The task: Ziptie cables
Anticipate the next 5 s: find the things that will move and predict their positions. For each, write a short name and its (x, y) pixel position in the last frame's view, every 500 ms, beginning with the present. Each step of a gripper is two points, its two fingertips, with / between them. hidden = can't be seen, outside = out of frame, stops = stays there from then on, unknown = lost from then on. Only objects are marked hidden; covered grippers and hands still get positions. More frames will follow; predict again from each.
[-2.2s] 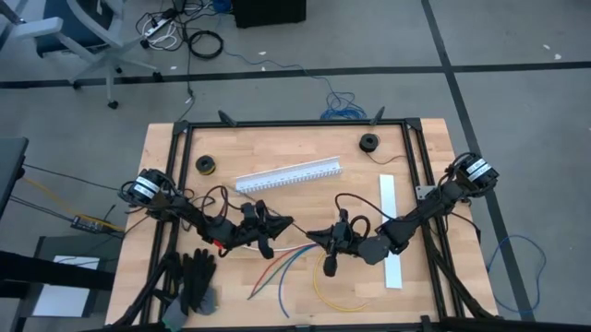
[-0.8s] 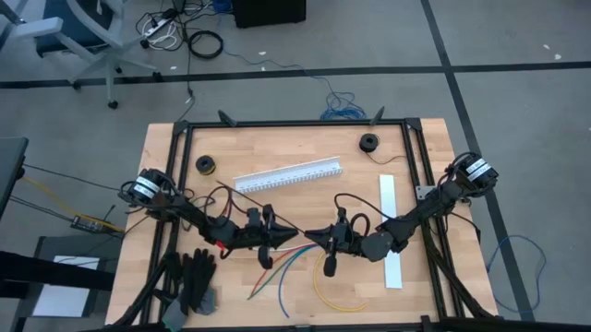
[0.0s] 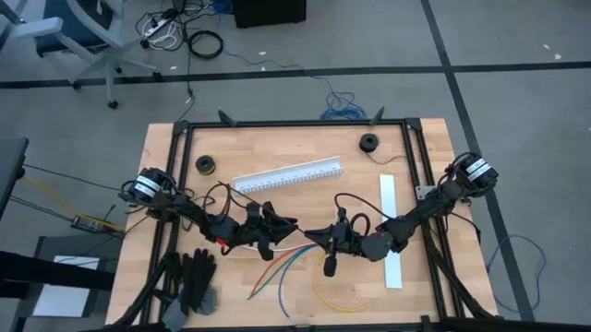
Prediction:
black zip tie: (262, 206) (263, 205) (265, 203) (267, 201) (267, 205) (268, 209) (271, 213) (275, 218) (283, 214) (286, 204) (287, 197)
robot's left gripper: (297, 220)/(297, 224) (297, 221)/(297, 222) (297, 219)/(297, 219) (297, 218)/(297, 218) (294, 216)/(294, 216) (295, 223)/(295, 223) (297, 228)/(297, 228) (297, 236)/(297, 236) (300, 239)/(300, 239) (303, 221)/(303, 221) (302, 216)/(302, 216)
robot's right gripper: (306, 234)/(306, 233) (307, 231)/(307, 231) (307, 231)/(307, 231) (307, 232)/(307, 231) (308, 241)/(309, 237) (317, 243)/(318, 239) (317, 243)/(318, 239) (317, 242)/(317, 239) (318, 241)/(317, 239) (311, 232)/(310, 230) (308, 223)/(308, 222)

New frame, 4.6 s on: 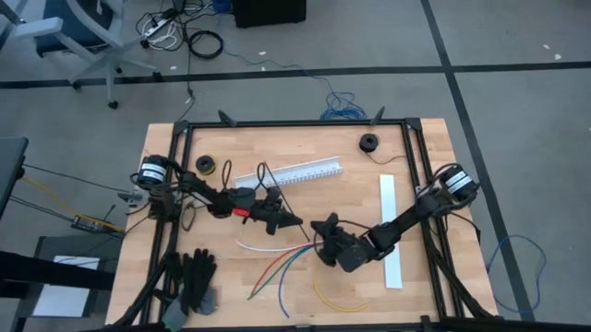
black zip tie: (286, 202) (287, 196) (287, 197) (287, 198) (287, 198) (288, 198) (288, 197) (289, 196) (288, 186) (291, 190) (297, 196)
robot's left gripper: (302, 222)/(302, 222) (302, 216)/(302, 216) (301, 218)/(301, 218) (301, 218)/(301, 218) (301, 218)/(301, 218) (301, 218)/(301, 218) (301, 218)/(301, 218) (302, 216)/(302, 216) (307, 212)/(307, 212) (306, 214)/(306, 214) (307, 208)/(307, 208)
robot's right gripper: (311, 225)/(311, 224) (307, 223)/(307, 222) (305, 225)/(305, 225) (305, 230)/(304, 228) (303, 230)/(303, 228) (303, 231)/(303, 230) (300, 227)/(300, 227) (299, 229)/(299, 229) (299, 220)/(299, 220) (301, 219)/(301, 219) (307, 215)/(307, 215)

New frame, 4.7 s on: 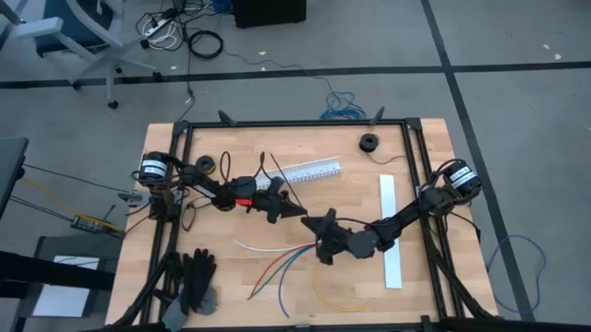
black zip tie: (292, 191) (300, 200) (308, 208) (301, 205) (297, 201) (298, 197) (303, 203) (297, 198) (295, 197) (299, 204) (297, 210)
robot's left gripper: (307, 211)/(307, 211) (307, 210)/(307, 210) (303, 224)/(303, 224) (289, 217)/(289, 217) (294, 211)/(294, 211) (299, 214)/(300, 218) (296, 209)/(297, 213) (296, 211)/(297, 213) (303, 208)/(303, 209) (304, 205)/(305, 206) (297, 204)/(297, 205)
robot's right gripper: (302, 220)/(302, 220) (308, 216)/(308, 216) (311, 213)/(311, 213) (309, 209)/(309, 209) (306, 196)/(306, 196) (309, 186)/(309, 186) (306, 177)/(306, 177) (300, 163)/(300, 163) (294, 170)/(294, 170) (301, 178)/(301, 178) (307, 187)/(307, 187)

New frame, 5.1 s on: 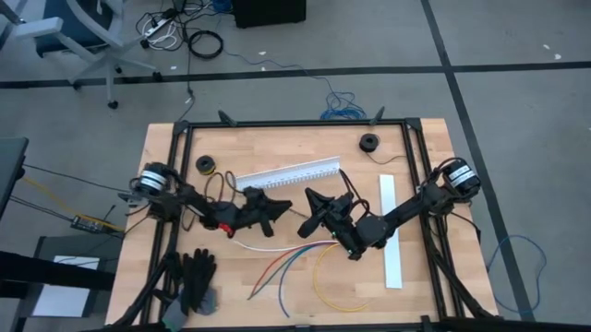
black zip tie: (295, 212) (295, 212) (295, 211) (295, 211) (295, 210) (294, 213) (294, 210) (295, 207) (295, 207) (297, 201) (301, 196)
robot's left gripper: (291, 203)/(292, 203) (267, 203)/(267, 204) (264, 213)/(264, 213) (263, 206)/(263, 207) (262, 203)/(262, 203) (262, 203)/(262, 204) (267, 204)/(267, 205) (280, 208)/(281, 208) stops
robot's right gripper: (308, 189)/(308, 189) (327, 220)/(327, 220) (322, 231)/(322, 231) (333, 220)/(333, 219) (330, 232)/(332, 229) (331, 227)/(331, 226) (328, 217)/(328, 217) (336, 214)/(336, 213) (333, 213)/(335, 208) (330, 216)/(330, 216) (328, 209)/(328, 209)

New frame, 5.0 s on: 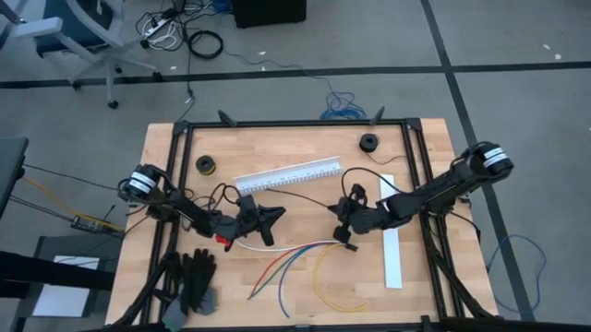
black zip tie: (301, 196) (300, 205) (299, 213) (298, 216) (298, 216) (298, 215) (299, 213) (296, 216) (293, 219) (290, 222) (288, 218)
robot's left gripper: (285, 208)/(285, 208) (293, 209)/(295, 211) (298, 201)/(300, 204) (296, 204)/(298, 207) (274, 212)/(276, 216) (282, 221)/(285, 226) (282, 222)/(285, 226) (286, 221)/(288, 225) stops
robot's right gripper: (328, 209)/(328, 209) (324, 202)/(324, 202) (325, 205)/(325, 205) (334, 215)/(334, 215) (345, 229)/(347, 225) (338, 229)/(339, 224) (334, 226)/(334, 226) (327, 213)/(327, 213) (329, 220)/(330, 220) (332, 220)/(333, 214) (324, 224)/(325, 220)

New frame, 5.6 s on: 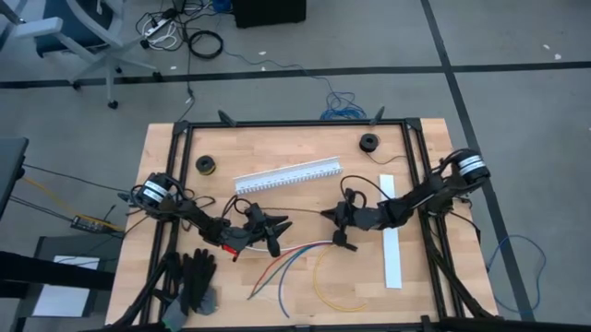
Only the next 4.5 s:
black zip tie: (285, 209) (285, 193) (285, 192) (283, 196) (282, 201) (282, 206) (276, 210) stops
robot's left gripper: (289, 218)/(291, 221) (289, 206)/(292, 209) (290, 189)/(292, 189) (290, 185)/(291, 185) (291, 186)/(291, 186) (296, 193)/(296, 193) (300, 203)/(300, 203) (301, 204)/(301, 204) (301, 197)/(301, 197) (300, 191)/(300, 191)
robot's right gripper: (321, 214)/(321, 214) (325, 202)/(325, 202) (325, 203)/(325, 203) (321, 206)/(321, 206) (325, 206)/(325, 206) (320, 215)/(320, 215) (318, 225)/(318, 223) (319, 232)/(319, 226) (306, 229)/(306, 226) (294, 227)/(293, 225)

